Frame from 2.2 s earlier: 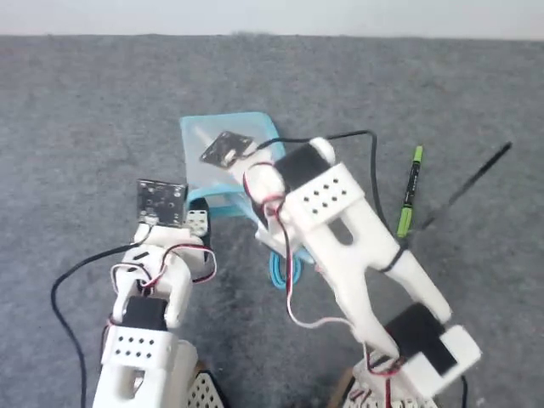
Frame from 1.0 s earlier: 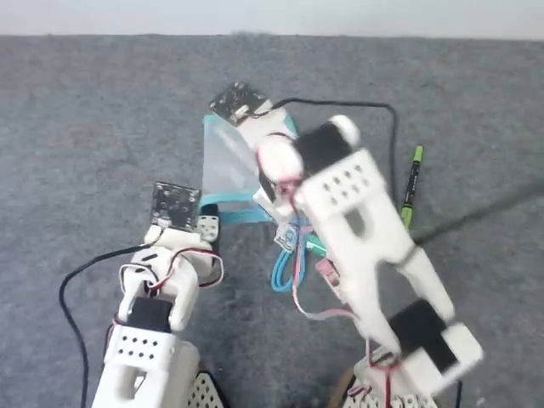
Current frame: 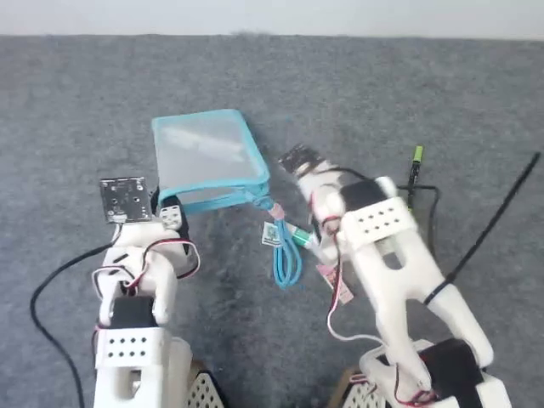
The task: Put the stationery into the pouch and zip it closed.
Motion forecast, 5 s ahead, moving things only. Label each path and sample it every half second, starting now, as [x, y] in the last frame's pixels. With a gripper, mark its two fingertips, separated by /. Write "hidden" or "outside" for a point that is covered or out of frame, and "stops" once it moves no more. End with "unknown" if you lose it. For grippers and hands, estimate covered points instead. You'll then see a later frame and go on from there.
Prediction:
blue mesh zipper pouch: [210, 160] [199, 164] [198, 164] [200, 164] [203, 163] [212, 162] [221, 161] [227, 160] [227, 160] [226, 161] [236, 160]
green and black highlighter: [411, 191] [411, 191] [411, 191] [411, 191] [403, 193] [367, 200] [331, 207] [300, 215] [277, 224] [247, 199] hidden
light blue pen: [212, 153] [205, 151] [205, 150] [206, 150] [208, 149] [216, 148] [225, 147] [230, 146] [230, 146] [228, 146] hidden
white pen: [201, 143] [199, 143] [199, 143] [199, 143] [201, 143] [210, 142] [218, 141] [223, 140] [223, 140] [222, 140] [228, 140]
left gripper: [159, 187]/[164, 188] [142, 187]/[148, 188] [140, 187]/[146, 188] [141, 186]/[147, 187] [145, 186]/[151, 187] [158, 185]/[164, 186] [171, 184]/[177, 186] [178, 184]/[184, 185] [178, 184]/[184, 185] [180, 184]/[185, 185] [193, 186]/[198, 188]
right gripper: [320, 258]/[342, 242] [316, 265]/[337, 250] [341, 248]/[362, 238] [374, 225]/[393, 221] [394, 209]/[412, 210] [369, 222]/[383, 220] [343, 235]/[353, 231] [319, 245]/[326, 239] [296, 249]/[303, 242] [268, 226]/[275, 219] [249, 203]/[264, 190]

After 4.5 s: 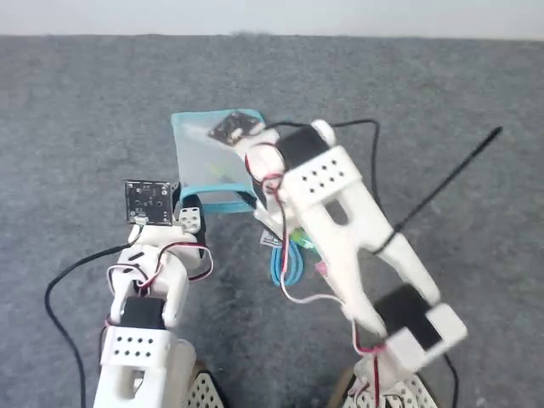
blue mesh zipper pouch: [226, 161] [236, 160] [232, 162] [218, 166] [212, 167] [212, 167] [212, 167] [212, 167] [212, 167] [212, 167] [217, 165]
green and black highlighter: [247, 199] hidden [201, 158] [190, 158] [183, 158] [183, 158] [183, 158] [183, 158] [183, 158] [183, 158] [187, 156]
green and white glue stick: [309, 241] hidden [309, 241] [309, 241] [309, 241] [309, 242] [316, 238] [328, 230] [332, 222] [325, 212] [326, 210]
pink eraser: [334, 280] hidden [334, 280] [334, 280] [334, 280] [333, 281] [329, 283] [325, 285] stops
left gripper: [180, 184]/[185, 185] [193, 186]/[198, 188] [181, 187]/[186, 189] [160, 188]/[165, 189] [153, 188]/[158, 190] [153, 188]/[158, 190] [153, 188]/[158, 190] [153, 188]/[158, 190] [153, 188]/[158, 190] [153, 188]/[158, 190] [160, 186]/[166, 187]
right gripper: [268, 226]/[275, 219] [249, 203]/[264, 190] [279, 201]/[300, 187] [308, 239]/[330, 223] [310, 260]/[329, 242] [310, 256]/[326, 242] [318, 250]/[331, 239] [330, 243]/[342, 231] [340, 235]/[352, 222] [345, 228]/[357, 211] [359, 228]/[379, 210]

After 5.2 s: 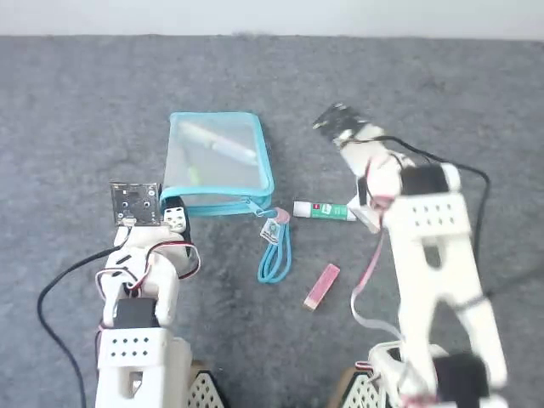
blue mesh zipper pouch: [218, 165] [218, 165] [218, 165] [218, 165] [218, 165] [222, 165] [247, 165] [252, 165] [248, 162] [244, 159] [228, 161]
green and black highlighter: [188, 156] [188, 156] [188, 156] [188, 156] [188, 156] [193, 157] [218, 157] [223, 157] [223, 157] [222, 155] [204, 153]
green and white glue stick: [326, 211] [326, 211] [326, 211] [303, 232] [281, 253] [263, 265] [266, 237] [264, 210] [257, 178] [251, 160] [232, 159]
light blue pen: [225, 148] [225, 148] [225, 148] [225, 148] [225, 148] [230, 148] [251, 147] hidden [240, 141] [240, 141] [234, 142]
white pen: [218, 141] [218, 141] [218, 141] [218, 141] [218, 141] [223, 141] [245, 140] [249, 139] [240, 137] [235, 135] [228, 136]
left gripper: [162, 185]/[167, 187] [162, 185]/[167, 187] [162, 185]/[167, 187] [161, 185]/[166, 187] [161, 185]/[166, 187] [167, 186]/[172, 188] [199, 190]/[204, 192] [206, 191]/[211, 193] [214, 193]/[219, 194] [213, 192]/[218, 193] [178, 188]/[183, 189]
right gripper: [361, 221]/[381, 202] [352, 222]/[364, 202] [343, 223]/[347, 202] [322, 246]/[326, 228] [300, 270]/[306, 253] [282, 284]/[289, 269] [277, 258]/[288, 246] [271, 232]/[282, 222] [265, 202]/[281, 191] [278, 183]/[299, 171] [303, 226]/[325, 213]

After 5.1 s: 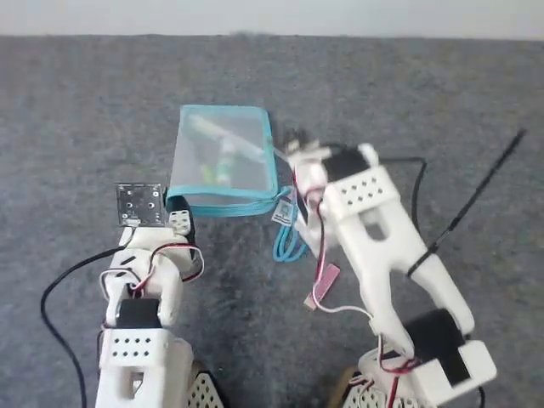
pink eraser: [322, 286] [322, 286] [322, 286] [332, 282] [358, 269] [363, 225] [364, 221] [364, 219] [364, 218] [369, 220] [374, 223]
right gripper: [308, 242]/[330, 228] [300, 270]/[324, 255] [305, 279]/[327, 267] [320, 278]/[339, 269] [347, 264]/[363, 259] [353, 222]/[368, 217] [353, 223]/[369, 216] [355, 225]/[375, 214] [356, 226]/[376, 213] [362, 228]/[379, 217] [369, 231]/[383, 221]

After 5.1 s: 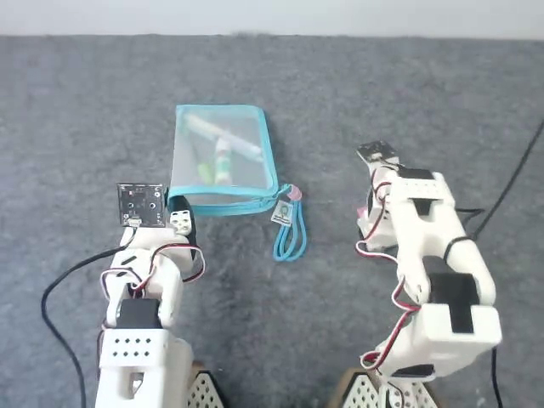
blue mesh zipper pouch: [224, 161] [235, 158] [235, 158] [229, 155] [222, 152] [219, 154] [215, 158] [213, 162] [212, 161] [215, 160] [216, 159]
green and white glue stick: [224, 160] [235, 159] [235, 159] [218, 148] [201, 137] [199, 136] [199, 141] stops
pink eraser: [376, 224] [336, 234] [283, 218] hidden hidden [181, 153] [178, 156] [176, 158] [176, 158] [178, 158] [180, 158]
light blue pen: [230, 144] [238, 142] [238, 142] hidden hidden [217, 139] [215, 143] stops
white pen: [224, 137] [230, 135] [230, 135] [219, 134] [208, 133] [209, 134] [209, 138] stops
left gripper: [167, 187]/[173, 188] [190, 187]/[195, 188] [190, 187]/[195, 188] [190, 187]/[195, 187] [191, 186]/[196, 187] [182, 186]/[187, 187] [172, 187]/[177, 188] [166, 187]/[172, 188] [167, 186]/[172, 187] [172, 185]/[177, 186] [175, 185]/[180, 186]
right gripper: [371, 232]/[383, 222] [336, 245]/[348, 235] [282, 229]/[294, 218] [256, 208]/[271, 196] [230, 188]/[247, 174] [258, 169]/[278, 157] [289, 173]/[313, 158] [283, 197]/[311, 168] [267, 207]/[298, 172] [258, 199]/[284, 173] [257, 187]/[267, 178]

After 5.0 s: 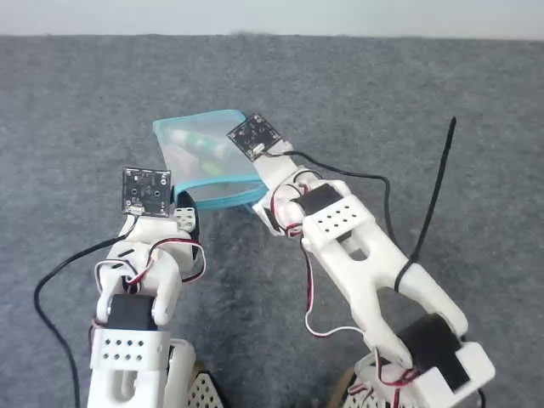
blue mesh zipper pouch: [216, 159] [228, 161] [247, 166] [263, 170] [263, 170] [263, 171] [261, 170] [258, 169] [254, 165] [254, 141] [248, 133]
green and black highlighter: [193, 156] [208, 158] [233, 162] [254, 166] [254, 166] [253, 166] [251, 165] hidden [258, 166] [260, 150] hidden
green and white glue stick: [198, 144] [212, 145] [237, 148] [259, 150] [259, 150] [259, 150] [256, 150] [252, 149] [252, 148] hidden hidden
pink eraser: [180, 158] [194, 158] [217, 159] [237, 159] [237, 159] [237, 159] [235, 158] [232, 157] [231, 156] hidden hidden
light blue pen: [215, 145] [229, 147] [253, 153] [274, 158] [274, 158] [274, 158] [271, 157] hidden hidden hidden hidden
white pen: [209, 140] [224, 142] [249, 146] [271, 150] [271, 150] [271, 150] [268, 149] [265, 149] hidden hidden hidden
left gripper: [174, 185]/[179, 186] [185, 188]/[190, 189] [198, 190]/[203, 192] [209, 193]/[214, 195] [209, 193]/[215, 195] [210, 193]/[215, 195] [209, 192]/[214, 194] [205, 191]/[210, 192] [201, 186]/[207, 188] [175, 180]/[199, 180] [199, 192]/[239, 202]
right gripper: [257, 187]/[266, 178] [261, 201]/[277, 181] [260, 223]/[287, 190] [261, 241]/[299, 196] [277, 232]/[320, 183] [293, 223]/[342, 171] [297, 215]/[344, 166] [290, 204]/[318, 171] [288, 188]/[299, 175] [287, 172]/[294, 166] [278, 172]/[285, 165]

